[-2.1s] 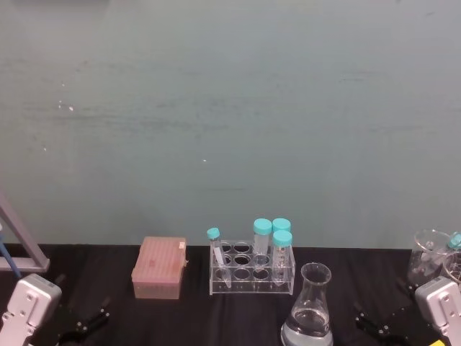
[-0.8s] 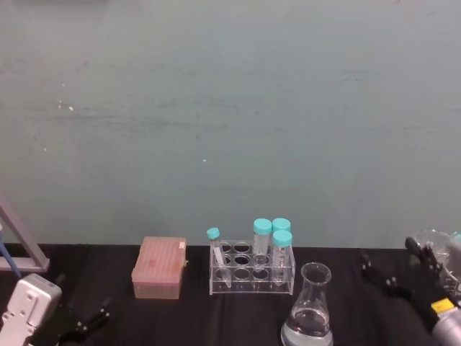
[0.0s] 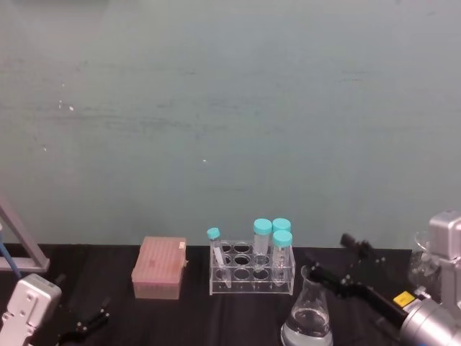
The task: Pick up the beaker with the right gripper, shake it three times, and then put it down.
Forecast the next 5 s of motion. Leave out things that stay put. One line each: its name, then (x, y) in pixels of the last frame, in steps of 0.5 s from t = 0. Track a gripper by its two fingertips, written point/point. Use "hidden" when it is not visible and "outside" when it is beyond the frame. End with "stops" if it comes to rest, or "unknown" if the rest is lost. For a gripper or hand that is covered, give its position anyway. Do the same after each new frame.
conical glass flask with liquid: (309, 314) (309, 314) (309, 314) (309, 314) (309, 314) (309, 314) (309, 314) (310, 312) (311, 307) (312, 293) (311, 276)
robot's right gripper: (308, 258)/(344, 240) (300, 275)/(336, 256) (299, 289)/(334, 270) (297, 294)/(333, 276) (294, 293)/(329, 276) (290, 292)/(326, 274) (294, 289)/(321, 276) (300, 286)/(316, 279) (300, 287)/(316, 279) (304, 253)/(320, 245) (314, 236)/(328, 240)

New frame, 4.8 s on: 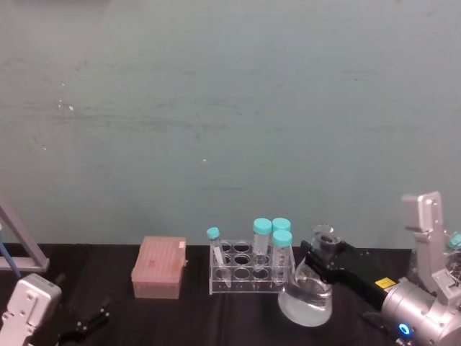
conical glass flask with liquid: (311, 282) (310, 267) (338, 266) (365, 264) (354, 276) (337, 287) (323, 296) (319, 296) (314, 297) (318, 293) (332, 284)
robot's right gripper: (305, 249)/(321, 243) (332, 229)/(340, 240) (323, 246)/(339, 247) (336, 258)/(349, 240) (334, 261)/(348, 245) (314, 260)/(331, 251) (309, 266)/(327, 258) (310, 266)/(327, 258) (309, 266)/(326, 258) (304, 250)/(317, 253) (307, 246)/(314, 256)

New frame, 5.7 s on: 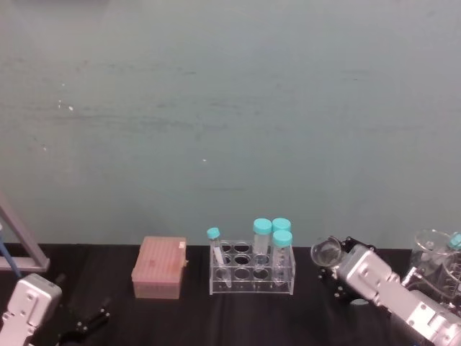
conical glass flask with liquid: (352, 271) (358, 265) (329, 275) (322, 285) (321, 286) (321, 286) (301, 277) (291, 273) (327, 274) (359, 268) (354, 269)
robot's right gripper: (319, 261)/(333, 243) (325, 264)/(335, 245) (313, 250)/(330, 238) (310, 255)/(327, 247) (309, 257)/(326, 249) (309, 256)/(327, 248) (303, 248)/(318, 247) (310, 224)/(315, 235) (314, 249)/(331, 242) (333, 253)/(347, 236) (326, 248)/(343, 235)

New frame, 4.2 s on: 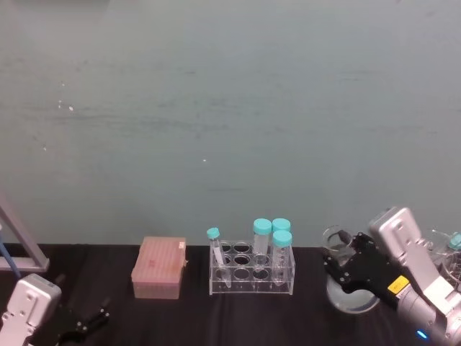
conical glass flask with liquid: (349, 273) (365, 264) (346, 272) (327, 281) (321, 284) (321, 285) (321, 285) (321, 285) (324, 283) (333, 285) (336, 290)
robot's right gripper: (325, 252)/(341, 239) (334, 253)/(347, 235) (321, 244)/(338, 237) (313, 249)/(329, 246) (313, 251)/(330, 245) (312, 252)/(330, 246) (313, 252)/(330, 246) (312, 252)/(330, 246) (314, 250)/(331, 244) (325, 252)/(342, 247) (332, 256)/(348, 250)

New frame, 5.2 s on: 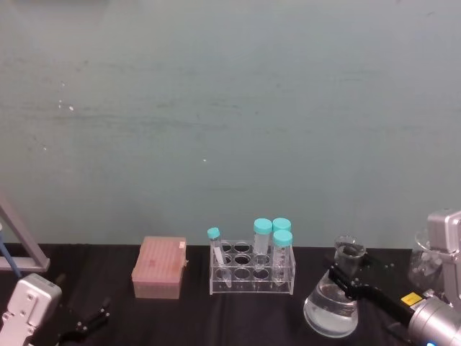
conical glass flask with liquid: (336, 292) (325, 303) (321, 305) (317, 306) (316, 308) (313, 310) (310, 310) stops
robot's right gripper: (327, 261)/(343, 254) (316, 273)/(332, 265) (312, 275)/(328, 268) (307, 276)/(324, 269) (307, 279)/(323, 273) (304, 281)/(319, 275) (300, 282)/(316, 275) stops

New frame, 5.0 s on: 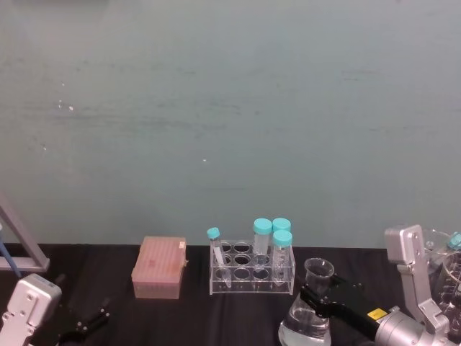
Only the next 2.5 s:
robot's right gripper: (299, 283)/(315, 276) (292, 285)/(321, 274) (290, 287)/(324, 273) (291, 267)/(325, 250) (363, 232)/(408, 227) (366, 267)/(409, 264)

